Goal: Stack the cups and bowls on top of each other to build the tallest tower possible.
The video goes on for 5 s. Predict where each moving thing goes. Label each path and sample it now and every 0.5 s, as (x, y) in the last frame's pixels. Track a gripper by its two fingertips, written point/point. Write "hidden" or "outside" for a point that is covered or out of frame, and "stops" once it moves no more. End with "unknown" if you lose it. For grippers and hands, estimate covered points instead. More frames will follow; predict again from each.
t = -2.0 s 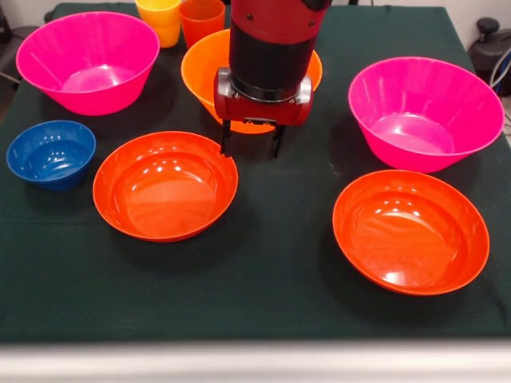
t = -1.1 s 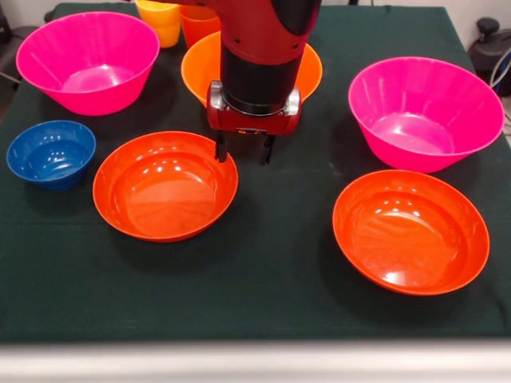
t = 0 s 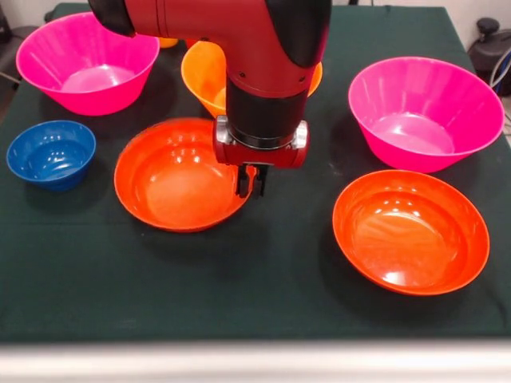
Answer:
shallow orange bowl: (184, 175) (180, 185) (171, 191) (146, 203) (105, 213) (88, 223) (79, 234) (68, 246) (62, 252) (59, 254) (57, 255)
gripper: (255, 197)/(254, 197) (252, 202)/(252, 202) (245, 209)/(244, 209) (217, 219)/(217, 219) (180, 226)/(180, 226) (162, 236)/(162, 236) (157, 241)/(157, 241) (147, 250)/(147, 250) (143, 251)/(143, 251) stops

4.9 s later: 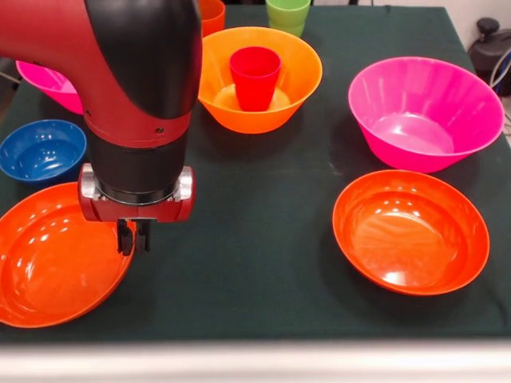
gripper: (140, 252)/(140, 252) (139, 252)/(139, 252) (136, 251)/(136, 251) (153, 250)/(115, 250) (152, 250)/(114, 250) (156, 246)/(118, 246) (161, 228)/(122, 228) (173, 224)/(132, 225) (213, 217)/(173, 220) (259, 214)/(221, 218) (291, 215)/(255, 220)

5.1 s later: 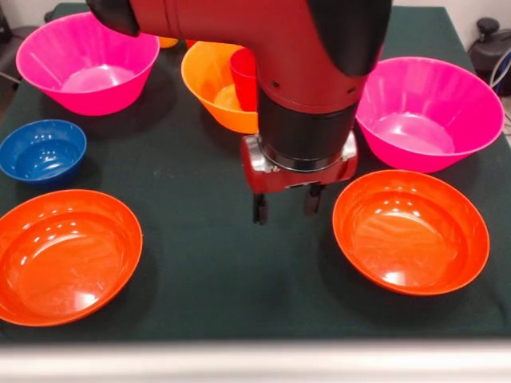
gripper: (309, 214)/(272, 220) (334, 213)/(298, 220) (349, 216)/(313, 223) (345, 218)/(310, 226) (341, 226)/(308, 233) (341, 232)/(308, 239) (348, 236)/(315, 243) (340, 239)/(337, 240) (344, 238)/(342, 238) (345, 237)/(343, 238) (350, 239)/(348, 240)

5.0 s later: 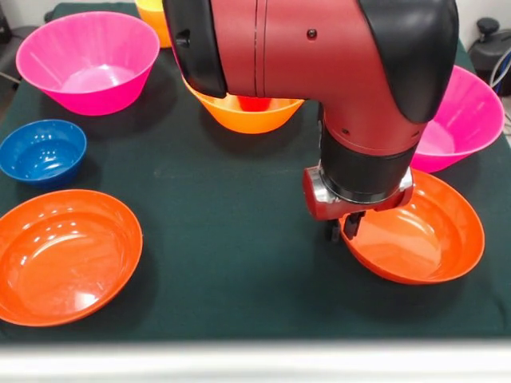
shallow orange bowl: (411, 226) (424, 228) (434, 231) (439, 237) (458, 246) (462, 255) stops
gripper: (348, 239)/(345, 239) (361, 244)/(358, 244) (371, 250)/(368, 250) (374, 256)/(372, 256) (388, 261)/(386, 261) (400, 266)/(398, 266) (414, 268)/(378, 268) (407, 268)/(373, 268) (408, 258)/(373, 258) (418, 243)/(381, 243) (427, 239)/(388, 239)

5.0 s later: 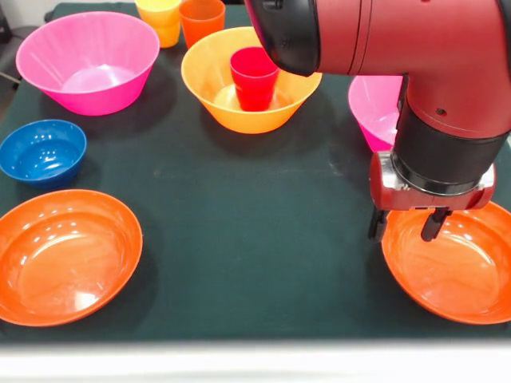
gripper: (428, 239)/(389, 239) (431, 229)/(392, 229) (406, 182)/(367, 180) (371, 141)/(333, 138) (300, 109)/(263, 103) (230, 105)/(194, 98) (223, 110)/(187, 105) (235, 115)/(199, 111) (249, 119)/(214, 116) (246, 123)/(211, 124) (234, 114)/(200, 124)

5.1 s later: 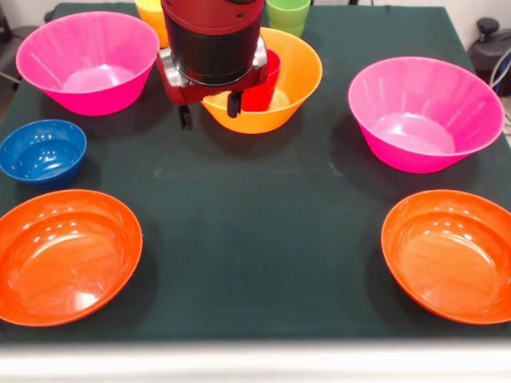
gripper: (234, 115)/(200, 124) (235, 94)/(205, 109) (241, 82)/(211, 98) (226, 71)/(197, 87) (215, 68)/(186, 84) (224, 73)/(196, 90) (246, 79)/(220, 97) (246, 86)/(220, 105) (248, 99)/(222, 118) (255, 105)/(230, 124) (255, 105)/(230, 124)

